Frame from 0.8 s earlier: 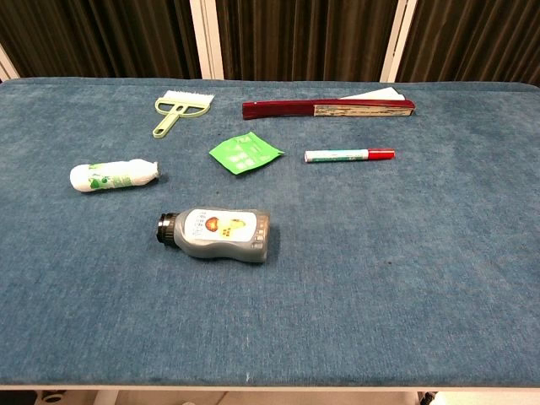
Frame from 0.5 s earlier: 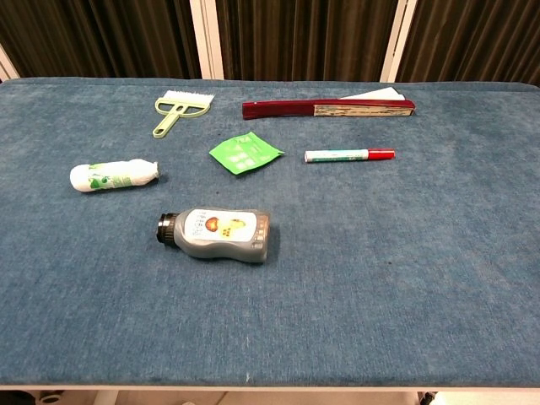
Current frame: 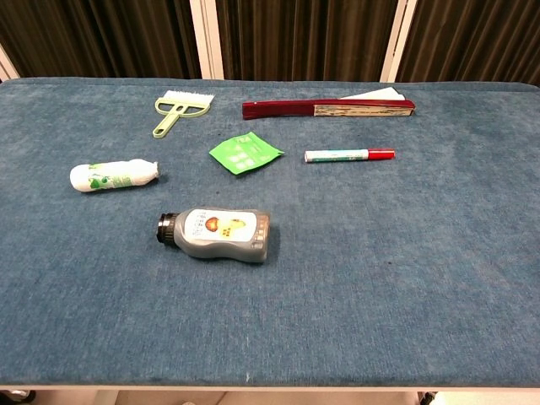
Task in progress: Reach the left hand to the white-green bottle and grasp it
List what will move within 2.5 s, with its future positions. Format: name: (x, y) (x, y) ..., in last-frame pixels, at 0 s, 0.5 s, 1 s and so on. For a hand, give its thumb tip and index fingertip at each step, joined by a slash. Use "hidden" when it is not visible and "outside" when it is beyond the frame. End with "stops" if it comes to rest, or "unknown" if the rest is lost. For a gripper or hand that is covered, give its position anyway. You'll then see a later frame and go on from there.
white-green bottle: (114, 175) (114, 175) (114, 175) (114, 175) (115, 179) (100, 159)
five-fingered robot hand: outside outside (66, 204)/(96, 143) (97, 194)/(121, 156) (119, 195)/(138, 164) (110, 173)/(122, 144)

